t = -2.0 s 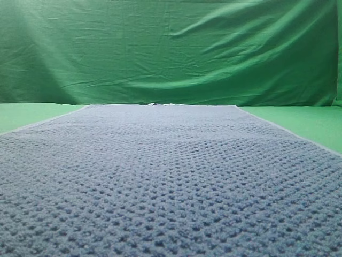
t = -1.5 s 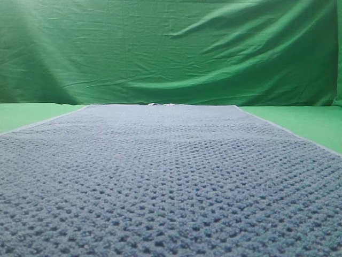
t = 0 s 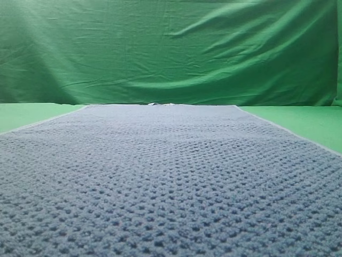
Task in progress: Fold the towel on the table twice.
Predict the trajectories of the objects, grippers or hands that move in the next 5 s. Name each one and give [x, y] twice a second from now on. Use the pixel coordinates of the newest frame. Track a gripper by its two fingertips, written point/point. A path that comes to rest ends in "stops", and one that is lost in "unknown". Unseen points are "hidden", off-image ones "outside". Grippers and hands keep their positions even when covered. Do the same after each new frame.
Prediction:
left gripper: outside outside outside outside [6, 30]/[14, 27] [30, 78]/[36, 77] [29, 96]/[46, 97] [25, 113]/[56, 115] [23, 125]/[63, 130] [42, 127]/[57, 128] [52, 122]/[57, 123]
right gripper: outside outside outside outside [313, 35]/[320, 36] [278, 95]/[284, 96] [262, 108]/[282, 108] [246, 118]/[281, 118] [235, 126]/[280, 126] [248, 126]/[265, 126] [253, 124]/[259, 123]

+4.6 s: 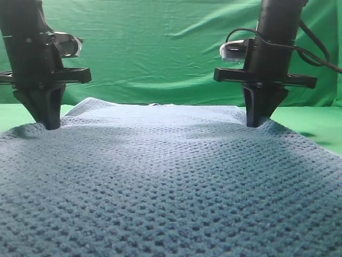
blue knitted towel: [170, 182] [170, 176] [168, 104] [166, 60] [165, 59] [167, 64] [169, 72] [171, 81] [171, 105] [171, 121] [171, 126]
left gripper: [49, 127]/[54, 128] [55, 114]/[60, 114] outside outside outside outside outside outside [43, 71]/[48, 71] [48, 82]/[53, 81] outside
right gripper: [253, 126]/[259, 126] [252, 116]/[258, 116] outside outside outside outside outside outside [274, 72]/[281, 71] [262, 84]/[269, 83] outside

